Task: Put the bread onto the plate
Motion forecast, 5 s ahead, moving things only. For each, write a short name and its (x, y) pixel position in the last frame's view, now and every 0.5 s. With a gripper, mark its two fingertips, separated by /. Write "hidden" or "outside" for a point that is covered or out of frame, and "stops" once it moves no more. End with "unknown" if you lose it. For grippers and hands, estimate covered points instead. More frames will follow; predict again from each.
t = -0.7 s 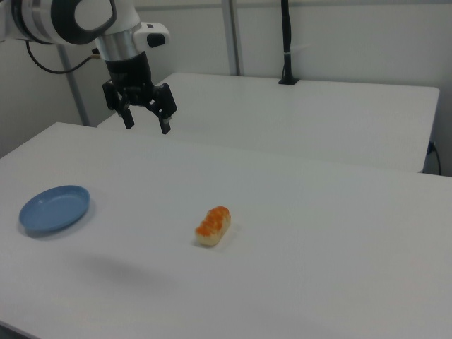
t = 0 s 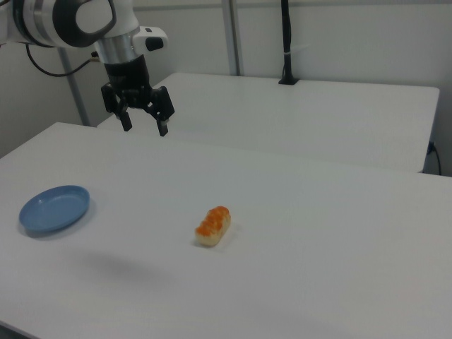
orange-topped bread roll: (213, 226) (213, 226) (213, 226) (213, 226) (213, 226) (213, 226) (214, 226) (201, 218) (134, 184) (92, 183) (57, 194)
gripper: (163, 134)/(130, 130) (168, 134)/(135, 130) (169, 135)/(136, 131) (180, 148)/(148, 143) (204, 171)/(173, 165) (223, 207)/(194, 201) (232, 226)/(203, 221) (215, 220)/(207, 219) (142, 179)/(135, 178) (77, 185)/(70, 184) (56, 194)/(50, 193)

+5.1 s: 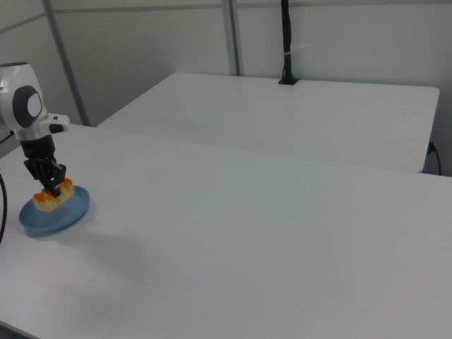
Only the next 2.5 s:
orange-topped bread roll: (54, 195) (52, 202) (56, 206) stops
gripper: (55, 195)/(50, 193) (55, 203)/(46, 199) (65, 189)/(45, 182) (103, 151)/(85, 145) (149, 131)/(122, 123) (167, 130)/(135, 125)

